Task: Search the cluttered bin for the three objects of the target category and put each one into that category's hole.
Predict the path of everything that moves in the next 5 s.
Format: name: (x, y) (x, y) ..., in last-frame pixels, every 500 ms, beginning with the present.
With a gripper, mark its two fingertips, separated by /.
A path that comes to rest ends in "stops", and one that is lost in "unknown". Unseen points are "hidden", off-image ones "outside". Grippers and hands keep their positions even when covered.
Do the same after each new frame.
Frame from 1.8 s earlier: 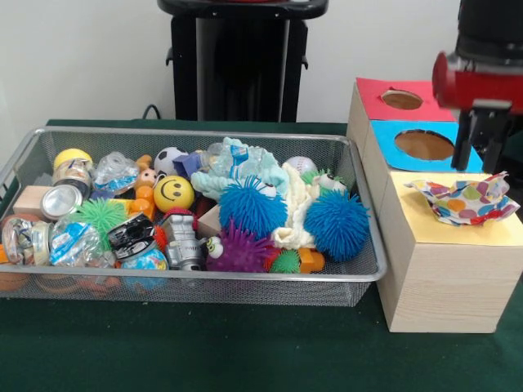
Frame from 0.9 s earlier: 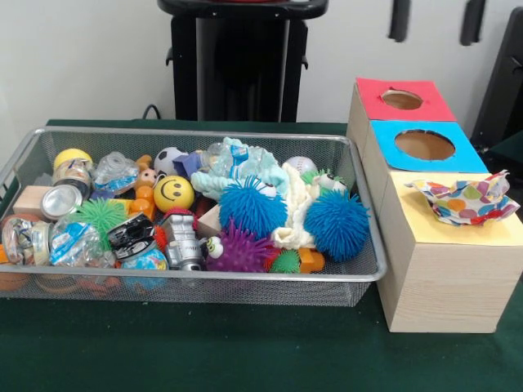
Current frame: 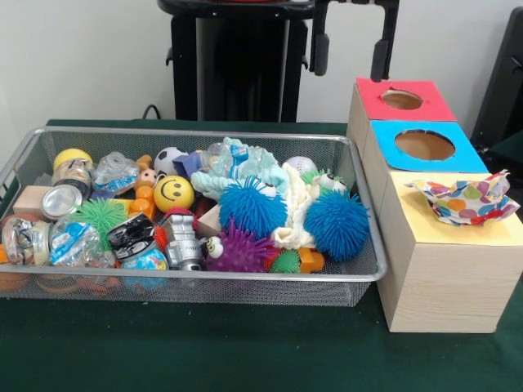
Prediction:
gripper: (363, 80)/(318, 75) (359, 108)/(317, 104) (360, 105)/(320, 102) (397, 28)/(355, 26) (386, 0)/outside (335, 39)/(295, 36) (287, 87)/(249, 83) (270, 114)/(235, 110) (275, 111)/(243, 107) (279, 114)/(247, 111) (297, 146)/(268, 146)

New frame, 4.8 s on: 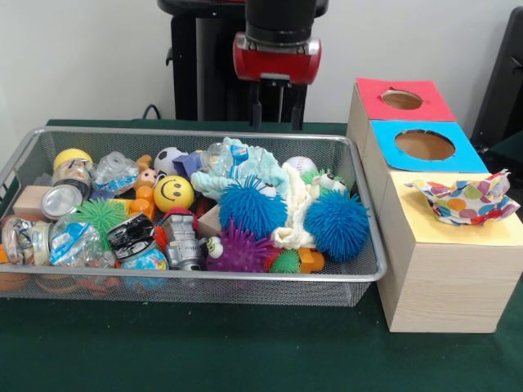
gripper: (290, 136)/(260, 134) (305, 158)/(277, 159) (295, 160)/(267, 161) (269, 154)/(241, 153) (275, 149)/(246, 148) (298, 138)/(272, 139) (297, 132)/(273, 133) stops

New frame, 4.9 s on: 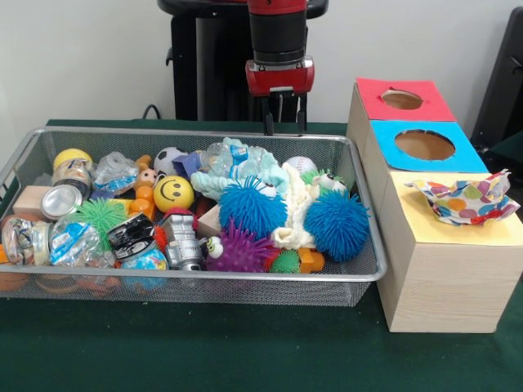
gripper: (295, 132)/(271, 134) (295, 131)/(271, 133) (294, 131)/(270, 133) (289, 130)/(264, 131) (262, 111)/(237, 110) (262, 110)/(237, 109) (265, 120)/(239, 120) (272, 130)/(245, 130) (271, 140)/(243, 140) (271, 151)/(244, 151) (277, 157)/(251, 158)

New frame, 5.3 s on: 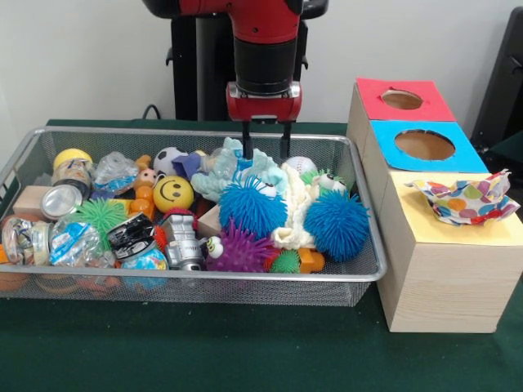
mint green knitted cloth: (240, 171) (240, 171) (240, 171) (240, 171) (240, 171) (240, 171) (240, 171) (240, 177) (239, 183) stops
gripper: (276, 158)/(250, 159) (268, 147)/(242, 147) (253, 126)/(226, 126) (268, 133)/(243, 134) (278, 145)/(253, 147) (277, 147)/(252, 149) (274, 147)/(249, 148) (272, 166)/(248, 167) (273, 187)/(249, 189) (272, 187)/(249, 188) (269, 186)/(245, 186)

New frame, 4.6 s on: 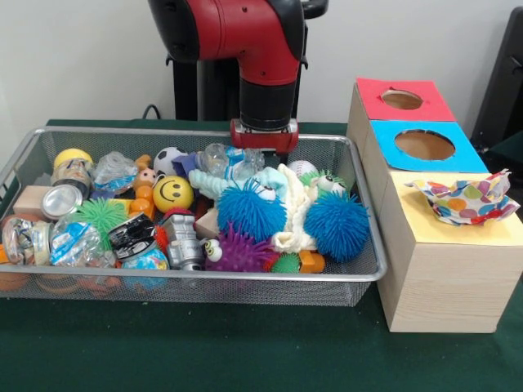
crushed clear plastic bottle: (230, 163) (228, 162) (226, 162) (226, 163) (226, 164) (224, 164) (219, 165) (179, 197) stops
blue puffer ball with eyes: (252, 212) (252, 212) (252, 212) (252, 212) (252, 212) (252, 212) (252, 213) (253, 229) (256, 235) (257, 224) (257, 218)
cream knitted cloth: (294, 210) (294, 210) (294, 210) (294, 210) (294, 210) (294, 210) (294, 210) (297, 221) (298, 219) (296, 217) (295, 216)
gripper: (272, 187)/(249, 188) (267, 185)/(243, 186) (249, 186)/(236, 186) (237, 187)/(237, 187) (242, 188)/(242, 188) (251, 183)/(251, 183) (263, 174)/(263, 174) (269, 206)/(269, 206) (273, 198)/(273, 198) (217, 163)/(217, 163) (78, 137)/(78, 137)

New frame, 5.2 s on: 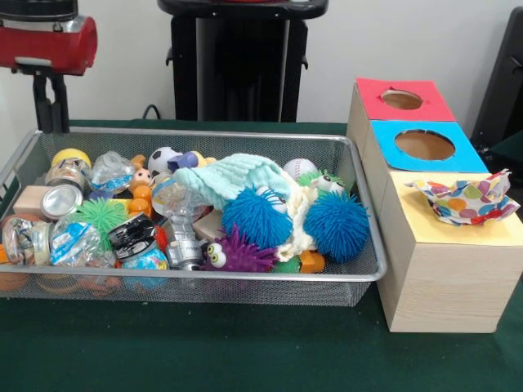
crushed clear plastic bottle: (180, 199) (180, 199) (180, 199) (180, 199) (180, 199) (180, 199) (180, 200) (180, 202) (175, 205) (170, 215) (169, 218)
mint green knitted cloth: (232, 180) (232, 180) (232, 180) (232, 180) (232, 180) (232, 180) (232, 180) (232, 180) (227, 187) (228, 212) (233, 226)
blue puffer ball with eyes: (257, 218) (257, 218) (257, 218) (257, 218) (257, 218) (257, 218) (257, 218) (257, 218) (257, 221) (271, 235) (279, 243)
cream knitted cloth: (295, 216) (295, 216) (295, 216) (295, 216) (295, 216) (295, 216) (295, 216) (295, 216) (295, 221) (298, 229) (301, 232)
gripper: (48, 133)/(48, 133) (106, 156)/(106, 156) (198, 161)/(198, 161) (218, 140)/(218, 140) (211, 144)/(211, 144) (234, 164)/(234, 164) (253, 188)/(253, 188) (252, 195)/(252, 195) (237, 209)/(237, 209) (232, 233)/(232, 233) (234, 238)/(234, 238)

